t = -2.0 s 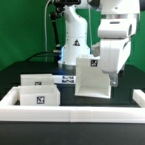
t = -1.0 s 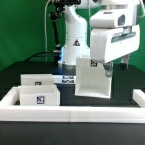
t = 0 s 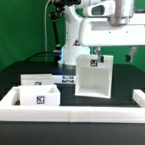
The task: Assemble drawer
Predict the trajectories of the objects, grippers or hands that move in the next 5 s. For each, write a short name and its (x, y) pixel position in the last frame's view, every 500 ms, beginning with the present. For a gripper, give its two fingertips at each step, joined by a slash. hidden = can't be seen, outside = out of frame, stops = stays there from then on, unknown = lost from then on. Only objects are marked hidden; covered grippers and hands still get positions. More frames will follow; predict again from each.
white drawer housing: (94, 76) (94, 76) (94, 76) (94, 76) (95, 76) (95, 76) (96, 77) (97, 78) (102, 83) (106, 87) (107, 86)
gripper: (104, 62)/(127, 61) (105, 52)/(128, 53) (103, 50)/(126, 51) (103, 58)/(124, 59) (106, 64)/(123, 64) (113, 64)/(116, 64) (114, 64)/(115, 64) (115, 65)/(116, 65) (121, 69)/(122, 69) (127, 72)/(128, 72) (129, 72)/(130, 72)

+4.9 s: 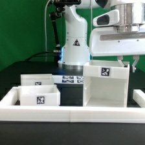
white drawer housing: (106, 86) (111, 85) (116, 83) (121, 84) (125, 86) (127, 88) stops
gripper: (128, 72)/(130, 72) (133, 71)/(134, 71) (133, 71)/(134, 71) (132, 71)/(132, 71) (135, 74)/(136, 75) (139, 77)/(140, 78) (139, 77)/(142, 78) (134, 72)/outside (129, 61)/outside (125, 61)/outside (116, 59)/(143, 54)

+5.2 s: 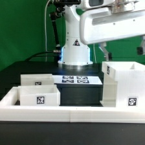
white drawer with knob: (39, 97) (39, 97) (39, 97) (39, 97) (39, 97) (39, 97) (39, 97) (39, 97) (39, 97) (41, 96) (47, 95)
gripper: (112, 59)/(139, 54) (80, 60)/(104, 56) (75, 62)/(99, 57) (58, 72)/(81, 68) (48, 80)/(70, 76) (44, 86)/(66, 83) (43, 97)/(65, 93) (44, 100)/(64, 97) (53, 98)/(56, 98) (53, 98)/(55, 98) (62, 94)/(64, 94)

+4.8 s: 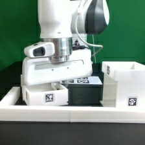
white drawer with knob: (45, 95) (50, 95) (55, 96) (62, 96) (75, 97) (81, 97) (83, 97) (88, 97) (93, 98) (96, 99) (97, 99)
gripper: (58, 96)/(60, 95) (63, 95)/(64, 94) (63, 95)/(64, 94) (62, 95)/(62, 95) (70, 96)/(70, 96) (71, 97)/(71, 97) (75, 97)/(75, 97) (79, 97)/(79, 97) (84, 99)/(84, 98) (86, 99)/(86, 98) (87, 99)/(87, 98)

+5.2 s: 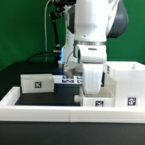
white drawer with knob: (98, 99) (101, 100) (105, 100) stops
gripper: (87, 99)/(87, 98) (91, 99)/(91, 98) (93, 99)/(93, 99) (92, 99)/(90, 93) (92, 91)/(90, 84) (76, 93)/(73, 85) (72, 99)/(69, 90) (64, 100)/(62, 91) (76, 103)/(72, 93) (78, 104)/(75, 95) (83, 105)/(79, 97)

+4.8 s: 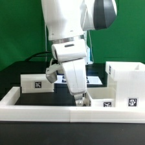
white drawer with knob: (104, 101) (108, 101) (117, 100) (123, 100) (124, 100) stops
gripper: (79, 105)/(76, 97) (90, 105)/(86, 98) (100, 106)/(95, 98) (108, 107)/(102, 99) (88, 107)/(85, 98) (60, 95)/(64, 88) (55, 88)/(60, 82) (52, 88)/(63, 82) (43, 83)/(61, 78) (40, 76)/(60, 73) (40, 76)/(60, 74)

